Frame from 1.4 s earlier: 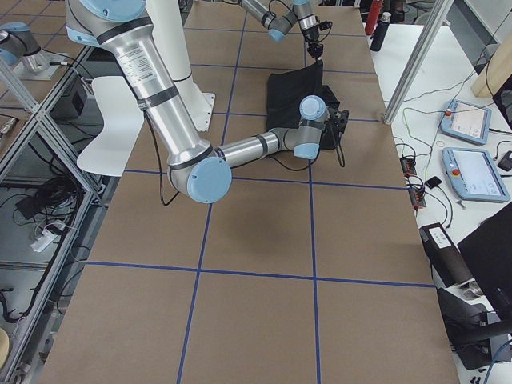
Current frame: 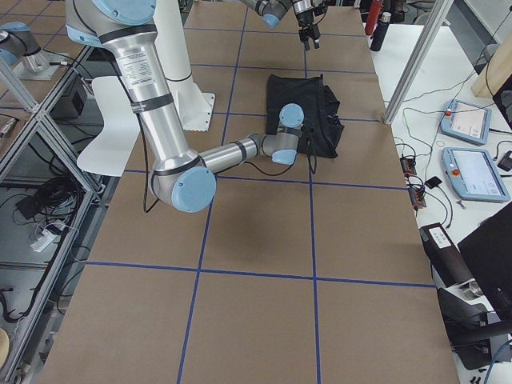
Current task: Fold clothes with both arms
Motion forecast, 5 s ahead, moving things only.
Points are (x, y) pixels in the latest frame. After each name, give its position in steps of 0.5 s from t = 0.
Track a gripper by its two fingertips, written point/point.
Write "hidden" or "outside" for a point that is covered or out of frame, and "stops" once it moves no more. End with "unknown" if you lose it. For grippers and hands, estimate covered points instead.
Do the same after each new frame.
black garment: (303, 114) (303, 114) (303, 114) (303, 114) (300, 115) (294, 115) (287, 116) (274, 116) (257, 117) (247, 117) (247, 117)
robot's left gripper: (307, 50)/(316, 49) (307, 49)/(315, 47) (307, 49)/(315, 47) (307, 49)/(315, 47) (306, 49)/(315, 47) (306, 49)/(314, 48) (306, 49)/(314, 47) (305, 49)/(314, 47) (304, 49)/(312, 48) (297, 51)/(304, 50) (273, 65)/(280, 65)
robot's right gripper: (293, 121)/(286, 139) (276, 134)/(269, 152) (272, 139)/(265, 156) (270, 140)/(263, 156) (268, 145)/(267, 148) (266, 145)/(266, 145) (243, 132)/(242, 132) (200, 106)/(200, 107) (189, 96)/(187, 100) (208, 92)/(200, 108) (232, 98)/(224, 116)

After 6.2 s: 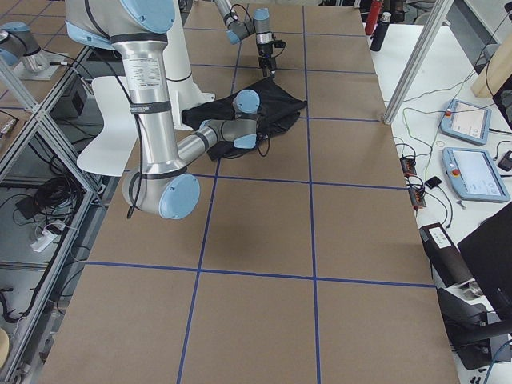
black garment: (247, 117) (247, 117) (247, 117) (247, 117) (247, 116) (257, 115) (270, 114) (284, 113) (294, 112) stops
robot's left gripper: (265, 77)/(272, 78) (265, 78)/(271, 79) (264, 79)/(270, 81) (264, 81)/(268, 82) (264, 81)/(265, 81) (276, 76)/(276, 76) (300, 81)/(300, 81) (322, 79)/(322, 80) (339, 83)/(339, 83) (336, 79)/(341, 80) (324, 64)/(330, 65)
robot's right gripper: (241, 98)/(233, 116) (241, 99)/(233, 117) (241, 98)/(233, 116) (241, 99)/(233, 117) (242, 99)/(234, 117) (245, 99)/(236, 117) (249, 100)/(241, 118) (251, 99)/(242, 118) (252, 100)/(243, 118) (255, 101)/(249, 121) (258, 105)/(257, 125)

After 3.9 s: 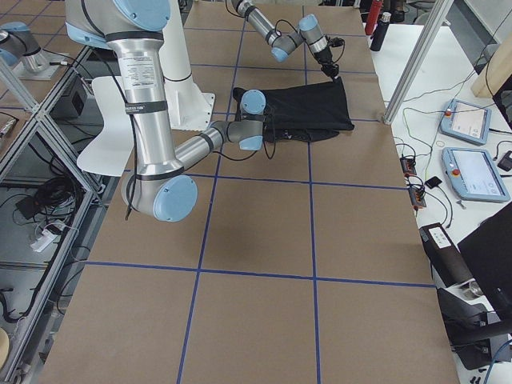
robot's left gripper: (336, 83)/(336, 83) (339, 82)/(341, 82) (327, 69)/(334, 69) (313, 52)/(318, 54) (303, 44)/(307, 46) stops
robot's right gripper: (251, 100)/(243, 118) (254, 100)/(247, 119) (257, 104)/(255, 124) (261, 105)/(262, 123) (254, 110)/(257, 125) (245, 117)/(249, 129) (241, 121)/(246, 132) (241, 124)/(246, 134) (247, 127)/(252, 138) (254, 130)/(258, 141) (258, 118)/(263, 130)

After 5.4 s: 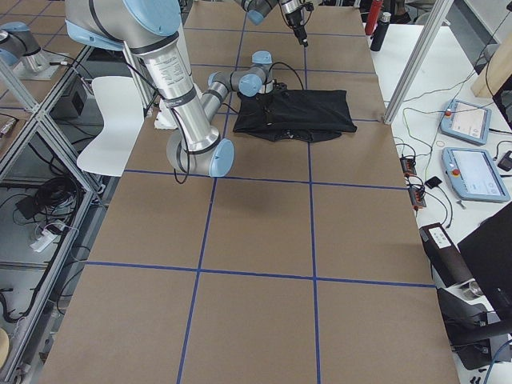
robot's right gripper: (264, 116)/(268, 127) (263, 124)/(268, 134) (264, 127)/(269, 137) (268, 135)/(273, 145) (273, 131)/(279, 142) (282, 122)/(288, 133) (280, 124)/(286, 135) (282, 129)/(288, 140) (285, 139)/(292, 150) (292, 129)/(299, 141) (306, 121)/(313, 132)

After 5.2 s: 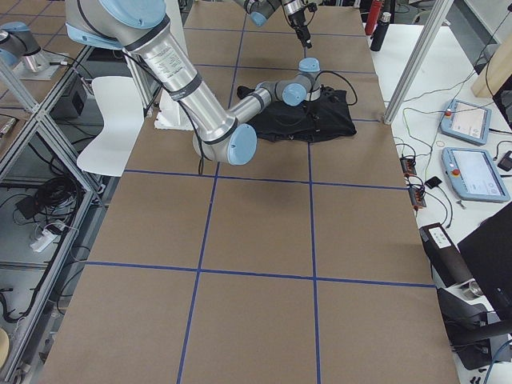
robot's left gripper: (305, 47)/(309, 48) (306, 46)/(310, 46) (307, 46)/(311, 46) (308, 46)/(311, 46) (307, 46)/(311, 45) (294, 47)/(298, 45) (267, 67)/(273, 65) (255, 74)/(261, 73) (248, 76)/(254, 75) (240, 85)/(246, 85) (239, 89)/(245, 90)
robot's right gripper: (308, 122)/(316, 133) (315, 119)/(322, 130) (318, 124)/(326, 134) (324, 134)/(332, 145) (326, 130)/(334, 141) (309, 113)/(314, 127) (283, 105)/(285, 121) (269, 103)/(269, 120) (259, 105)/(259, 121) stops

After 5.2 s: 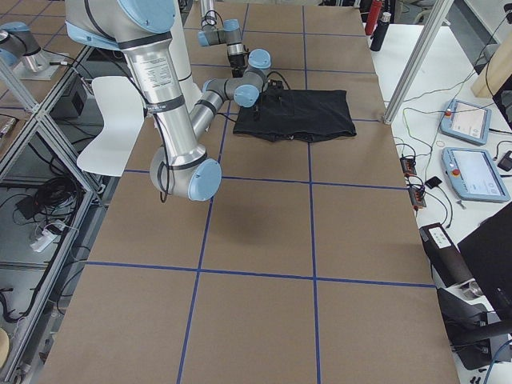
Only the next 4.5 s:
robot's right gripper: (256, 104)/(256, 120) (256, 105)/(256, 121) (255, 106)/(255, 122) (247, 108)/(245, 123) (242, 114)/(239, 128) (243, 115)/(240, 128) (245, 116)/(242, 129) (244, 119)/(242, 131) stops

